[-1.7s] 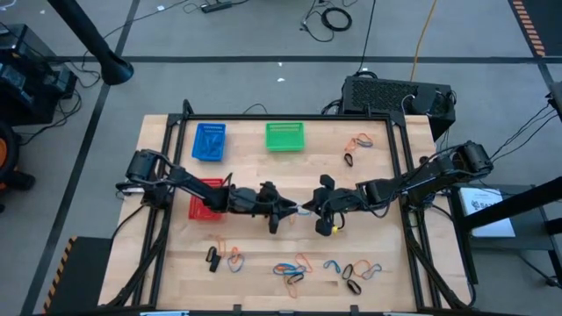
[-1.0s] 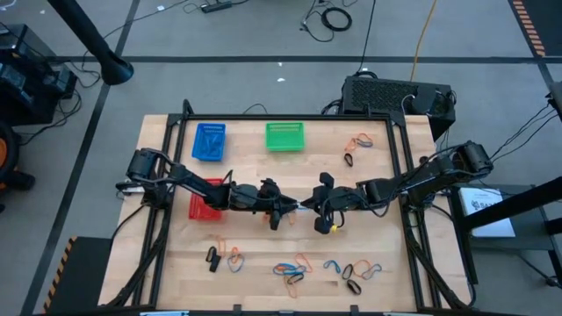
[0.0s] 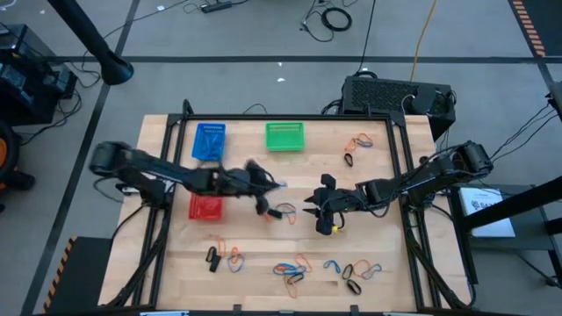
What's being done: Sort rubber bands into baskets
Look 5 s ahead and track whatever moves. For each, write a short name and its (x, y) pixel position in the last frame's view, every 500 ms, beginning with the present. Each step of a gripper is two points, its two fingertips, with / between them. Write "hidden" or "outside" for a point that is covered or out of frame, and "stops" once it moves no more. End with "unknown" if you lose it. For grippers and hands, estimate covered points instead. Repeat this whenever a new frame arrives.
robot's left gripper: (279, 183)/(279, 183) (222, 142)/(222, 142) (212, 141)/(212, 142) (208, 139)/(214, 144) (204, 132)/(211, 139) (219, 135)/(226, 142) (239, 154)/(244, 162) (238, 156)/(242, 164) (237, 160)/(241, 168) stops
robot's right gripper: (304, 210)/(305, 202) (302, 212)/(303, 204) (302, 212)/(303, 203) (309, 198)/(311, 191) (342, 158)/(344, 154) (358, 143)/(360, 141) (358, 146)/(360, 144) (363, 150)/(363, 149) (365, 134)/(365, 134) (360, 140)/(361, 139) (358, 143)/(363, 140)

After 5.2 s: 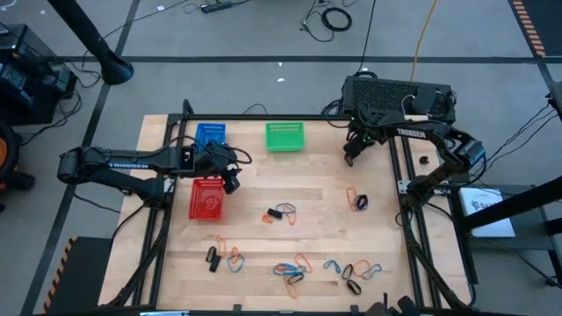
robot's left gripper: (238, 161)/(242, 169) (238, 161)/(242, 169) (237, 162)/(242, 170) (233, 165)/(238, 173) (237, 167)/(241, 175) (239, 170)/(243, 178) (240, 169)/(245, 178) (242, 173)/(246, 182) (243, 173)/(247, 182) (244, 174)/(248, 182) (266, 195)/(266, 205)
robot's right gripper: (358, 143)/(363, 139) (358, 148)/(362, 145) (356, 142)/(360, 140) (357, 138)/(357, 138) (352, 138)/(352, 138) (360, 145)/(364, 142) (359, 150)/(368, 145) (369, 158)/(377, 154) (372, 162)/(374, 160) (374, 157)/(374, 157) (353, 159)/(353, 159)

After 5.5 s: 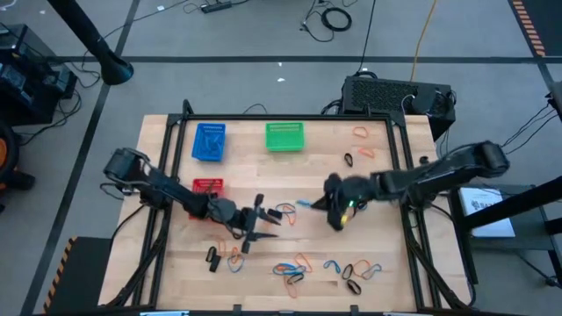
blue rubber band: (305, 204) (296, 234) (292, 241) (292, 237) (277, 213) (255, 179) hidden hidden hidden hidden (211, 141)
robot's left gripper: (281, 226)/(278, 237) (292, 238)/(288, 249) (294, 235)/(291, 246) (292, 240)/(291, 242) (286, 226)/(286, 226) (233, 157)/(233, 157) (210, 143)/(211, 144) (208, 140)/(212, 146) (225, 145)/(230, 152) (269, 194)/(270, 204) (290, 221)/(289, 231)
robot's right gripper: (311, 209)/(311, 209) (298, 242)/(298, 242) (295, 242)/(295, 242) (295, 242)/(295, 242) (295, 236)/(295, 229) (297, 237)/(297, 228) (297, 237)/(297, 228) (298, 237)/(298, 228) (298, 237)/(298, 228) (298, 237)/(298, 228) (304, 241)/(304, 232)

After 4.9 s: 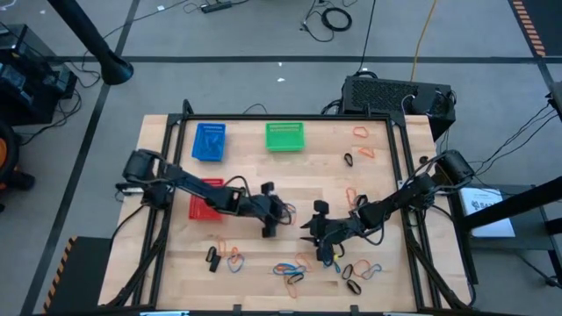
blue rubber band: (284, 269) (284, 269) (284, 269) (284, 269) (284, 268) (278, 255) (272, 242) hidden hidden hidden hidden
robot's left gripper: (288, 208)/(289, 217) (284, 261)/(280, 270) (289, 260)/(287, 270) (288, 260)/(286, 269) (287, 261)/(286, 267) (288, 263)/(288, 263) (268, 223)/(268, 223) (208, 146)/(209, 147) (203, 134)/(204, 134) (202, 132)/(206, 137) (214, 147)/(218, 152)
robot's right gripper: (302, 238)/(301, 229) (306, 242)/(305, 233) (303, 243)/(303, 234) (304, 243)/(303, 234) (304, 243)/(303, 234) (304, 243)/(303, 234) (304, 243)/(304, 234) (303, 243)/(302, 234) (304, 243)/(303, 234) (304, 243)/(303, 234) (319, 243)/(319, 234)

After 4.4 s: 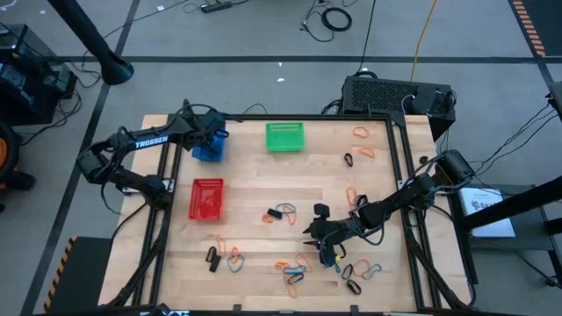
blue rubber band: (332, 265) hidden hidden hidden hidden (303, 237) (293, 231) (285, 226) stops
robot's left gripper: (203, 133)/(206, 137) (206, 143)/(210, 148) (246, 189)/(246, 197) (254, 235)/(252, 244) (257, 237)/(255, 246) (264, 233)/(263, 240) (278, 226)/(279, 233) (281, 224)/(282, 231) (282, 220)/(283, 227) (282, 223)/(282, 224) (277, 207)/(277, 207)
robot's right gripper: (304, 243)/(303, 234) (314, 244)/(314, 235) (328, 267)/(327, 257) (330, 264)/(330, 254) (335, 263)/(335, 263) (305, 235)/(305, 234) (289, 227)/(289, 227) (288, 223)/(288, 223) (286, 221)/(286, 221) (286, 224)/(286, 222) (289, 227)/(289, 219)

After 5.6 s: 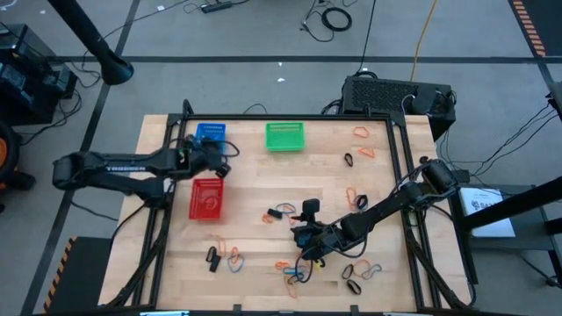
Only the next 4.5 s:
robot's left gripper: (219, 148)/(219, 148) (206, 141)/(208, 143) (219, 147)/(223, 150) (261, 198)/(261, 204) (278, 234)/(278, 241) (294, 208)/(294, 214) stops
robot's right gripper: (291, 228)/(292, 217) (292, 227)/(292, 217) (316, 203)/(316, 194) (349, 202)/(354, 194) (351, 217)/(354, 209) (335, 215)/(338, 207) stops

